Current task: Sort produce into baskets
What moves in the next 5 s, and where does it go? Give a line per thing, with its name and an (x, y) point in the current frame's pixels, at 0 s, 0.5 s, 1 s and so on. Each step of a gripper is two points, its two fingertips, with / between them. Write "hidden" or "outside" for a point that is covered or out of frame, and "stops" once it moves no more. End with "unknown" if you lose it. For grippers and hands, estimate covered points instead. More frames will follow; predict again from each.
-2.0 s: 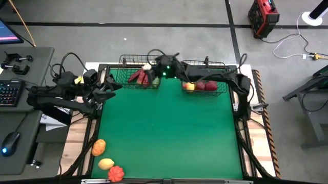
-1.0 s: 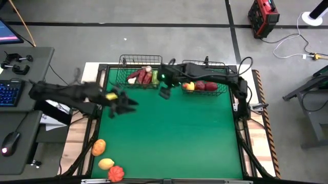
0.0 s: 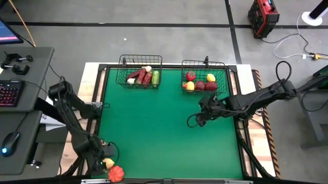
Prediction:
yellow lemon: (106, 164) (107, 165) (107, 166) (107, 166) (107, 166) (106, 166) hidden hidden hidden (174, 85) (183, 77)
robot's left gripper: (103, 157)/(103, 167) (105, 161)/(104, 170) (105, 161)/(105, 170) (106, 161)/(105, 171) (106, 159)/(105, 172) (108, 162)/(107, 175) (105, 159)/(105, 171) (108, 168)/(107, 177) (143, 115)/(145, 122) (175, 86)/(178, 93) (190, 68)/(194, 74)
robot's right gripper: (195, 115)/(201, 108) (195, 114)/(201, 108) (195, 114)/(201, 108) (195, 114)/(201, 107) (195, 114)/(201, 107) (195, 113)/(201, 106) (195, 113)/(201, 105) (195, 113)/(200, 106) (185, 102)/(192, 95) (183, 84)/(190, 80) (189, 76)/(196, 71)

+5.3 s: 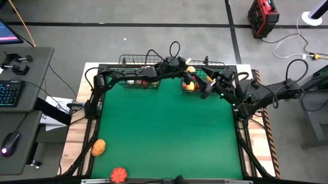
yellow lemon: (190, 71) (195, 75) (202, 76) (204, 75) stops
robot's left gripper: (192, 67)/(197, 72) (191, 67)/(197, 74) (188, 84)/(192, 92) (159, 123)/(157, 136) (123, 133)/(124, 146) (109, 150)/(104, 166) (111, 160)/(100, 175) (120, 171)/outside (118, 181)/outside (125, 168)/outside (119, 176)/outside
robot's right gripper: (195, 74)/(201, 68) (197, 75)/(204, 68) (197, 78)/(204, 70) (196, 83)/(203, 76) (192, 92)/(197, 85) (177, 110)/(181, 104) (172, 120)/(176, 115) (175, 128)/(178, 120) (178, 134)/(180, 125) stops

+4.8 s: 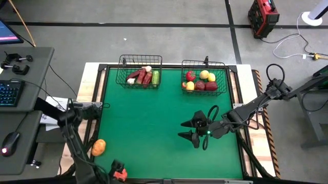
red-orange pumpkin: (119, 175) (119, 174) (119, 174) (120, 172) (122, 169) hidden hidden hidden (153, 64) (146, 70) (148, 77)
robot's left gripper: (122, 174)/outside (123, 173)/outside (120, 170)/outside (122, 167)/(116, 183) (125, 164)/(121, 179) (129, 160)/(127, 173) (152, 116)/(157, 127) (176, 71)/(182, 79) (149, 59)/(156, 66) (140, 68)/(147, 75) (142, 64)/(148, 74)
robot's right gripper: (178, 134)/(181, 125) (179, 134)/(181, 125) (179, 133)/(181, 124) (179, 132)/(182, 124) (179, 132)/(182, 124) (179, 132)/(182, 123) (189, 114)/(194, 103) (204, 89)/(211, 82) (204, 75)/(212, 72) (203, 75)/(211, 71) (201, 74)/(209, 70)

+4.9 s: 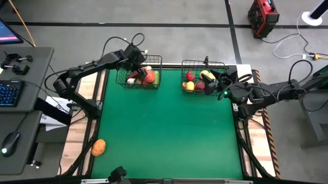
orange-brown potato: (98, 147) (98, 147) (98, 147) (98, 147) hidden hidden hidden hidden (99, 159) hidden hidden
robot's left gripper: (140, 64)/(147, 74) (149, 90)/(151, 101) (124, 138)/(121, 151) (109, 139)/(104, 153) (101, 137)/(101, 152) (97, 139)/(105, 150) (95, 142)/(103, 154) (100, 151)/(108, 163) (98, 154)/(104, 166) (98, 153)/(105, 164) (100, 156)/(104, 165)
robot's right gripper: (202, 74)/(210, 70) (198, 80)/(205, 75) (187, 106)/(191, 98) (172, 121)/(175, 115) (166, 122)/(169, 118) (166, 126)/(168, 121) (165, 127)/(167, 121) (165, 129)/(167, 123) (165, 131)/(167, 124) (165, 131)/(167, 124) (166, 134)/(167, 127)

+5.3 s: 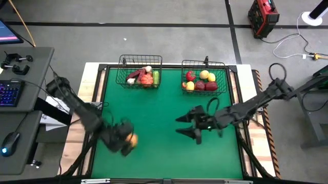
orange-brown potato: (130, 140) (143, 75) (144, 69) (146, 63) (145, 57) (146, 60) (151, 69) stops
robot's left gripper: (130, 141)/(133, 149) (144, 75)/(149, 81) (141, 53)/(145, 57) (149, 66)/(153, 68) (146, 55)/(150, 57) (145, 50)/(151, 55) (149, 49)/(151, 57) (147, 75)/(144, 81) (137, 81)/(134, 84) (137, 84)/(136, 89) (136, 87)/(136, 93)
robot's right gripper: (175, 130)/(175, 121) (183, 92)/(189, 85) (182, 67)/(188, 64) (181, 60)/(186, 57) (182, 62)/(185, 58) (189, 62)/(192, 57) (193, 62)/(197, 56) (207, 67)/(210, 61) (205, 70)/(208, 67) (200, 71)/(204, 69) (204, 79)/(207, 76)

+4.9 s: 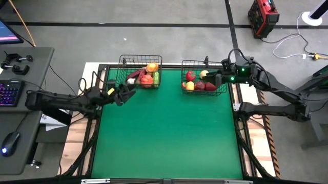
robot's left gripper: (137, 86)/(136, 92) (135, 94)/(136, 99) (135, 97)/(138, 103) (134, 96)/(137, 103) (130, 92)/(131, 99) (128, 93)/(129, 99) stops
robot's right gripper: (202, 77)/(206, 74) (215, 87)/(216, 83) (215, 94)/(214, 91) (202, 103)/(202, 103) (201, 108)/(201, 108) (199, 111)/(199, 111) (200, 112)/(200, 112) (199, 115)/(199, 115) (203, 115)/(203, 115) (208, 107)/(208, 107) (206, 108)/(206, 108)

